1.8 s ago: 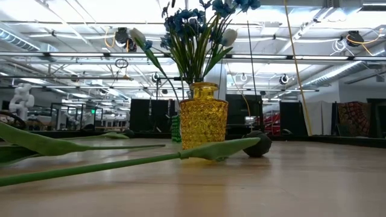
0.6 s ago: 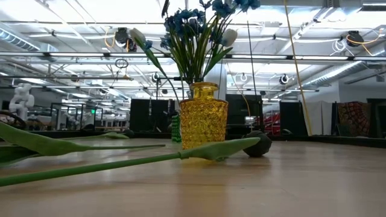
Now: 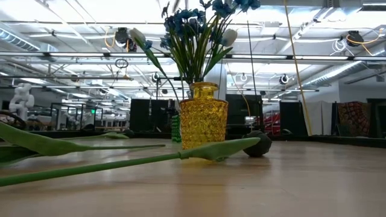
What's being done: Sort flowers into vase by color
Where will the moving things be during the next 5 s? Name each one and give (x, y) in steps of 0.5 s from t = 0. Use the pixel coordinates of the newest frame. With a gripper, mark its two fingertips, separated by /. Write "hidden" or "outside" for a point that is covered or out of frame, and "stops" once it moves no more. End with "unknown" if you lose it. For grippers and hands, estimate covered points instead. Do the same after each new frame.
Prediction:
blue flower sprig: (176, 3) hidden (263, 7) (253, 28) (237, 37) (231, 34) (232, 30) (234, 23) (228, 21) (223, 28) (218, 37)
robot's left gripper: outside (142, 2)/outside (129, 25)/(126, 17) (121, 47)/(116, 42) (125, 50)/(123, 48) (126, 54)/(124, 52) (128, 58)/(125, 58) (128, 68)/(126, 68) stops
robot's right gripper: outside outside outside (255, 15)/(255, 16) (237, 28)/(237, 29) (228, 26)/(228, 27) (229, 24)/(229, 25) (232, 18)/(232, 18) (222, 11)/(222, 11) (218, 22)/(218, 22) (212, 34)/(212, 35)

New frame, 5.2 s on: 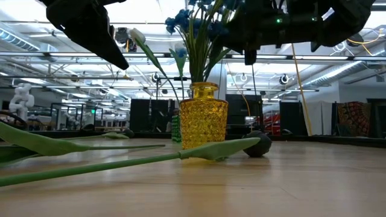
black tulip with green stem: (101, 136) (101, 136) (101, 136) (101, 136) (101, 136) (101, 136) (101, 136) (102, 136) (106, 136) (110, 136) (107, 97)
robot's left gripper: (128, 67)/(127, 68) (126, 70)/(125, 71) (125, 71)/(124, 74) (98, 85)/(99, 89) (92, 102)/(96, 110) (87, 111)/(94, 118) (90, 126)/(97, 132) (95, 133)/(101, 136) (96, 137)/(98, 138) (99, 139)/(99, 139) (101, 111)/(101, 111)
robot's right gripper: (209, 34)/(210, 39) (216, 38)/(218, 49) (245, 37)/(246, 51) (273, 39)/(272, 52) (272, 39)/(270, 49) (266, 37)/(267, 45) stops

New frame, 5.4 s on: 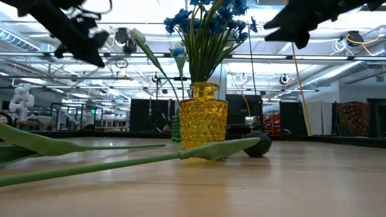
black tulip with green stem: (104, 65) (83, 6) hidden hidden hidden hidden hidden hidden hidden hidden hidden
robot's left gripper: (103, 67)/(103, 67) outside outside outside outside outside outside outside outside outside outside
robot's right gripper: (264, 29)/(264, 40) outside/(258, 11) outside outside outside outside outside outside outside outside outside

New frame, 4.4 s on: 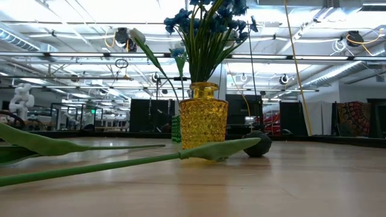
black tulip with green stem: hidden hidden hidden hidden (183, 9) (178, 15) (178, 22) (172, 31) (174, 35) (177, 38) (180, 41)
robot's left gripper: outside outside outside outside outside outside outside (181, 18)/(181, 15) (168, 69)/(169, 67) (129, 113)/(121, 112) (82, 93)/(15, 100)

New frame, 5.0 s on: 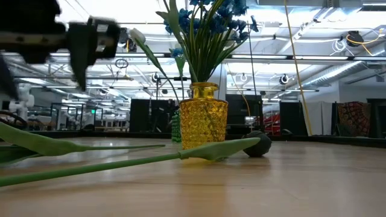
black tulip with broad leaves: (45, 146) (46, 147) (47, 149) (59, 120) (87, 15) hidden hidden hidden hidden hidden hidden
robot's left gripper: (82, 93)/(15, 100) (94, 125)/(50, 140) (85, 159)/(62, 167) (92, 143)/(90, 144) outside outside outside outside outside outside outside

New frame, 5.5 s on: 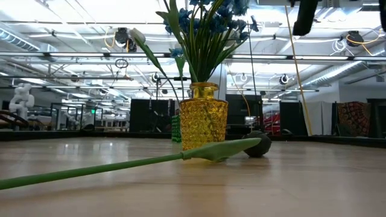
black tulip with broad leaves: (232, 12) (222, 12) (224, 17) (226, 23) (230, 30) (232, 38) (233, 41) stops
robot's left gripper: outside outside outside outside outside (128, 27)/(110, 20) (150, 55)/(133, 47) (149, 53)/(130, 45) (148, 72)/(132, 59) (159, 132)/(148, 129) (165, 163)/(158, 166)
robot's right gripper: outside outside outside (224, 1)/(224, 2) (228, 2)/(234, 12) outside outside outside outside outside outside

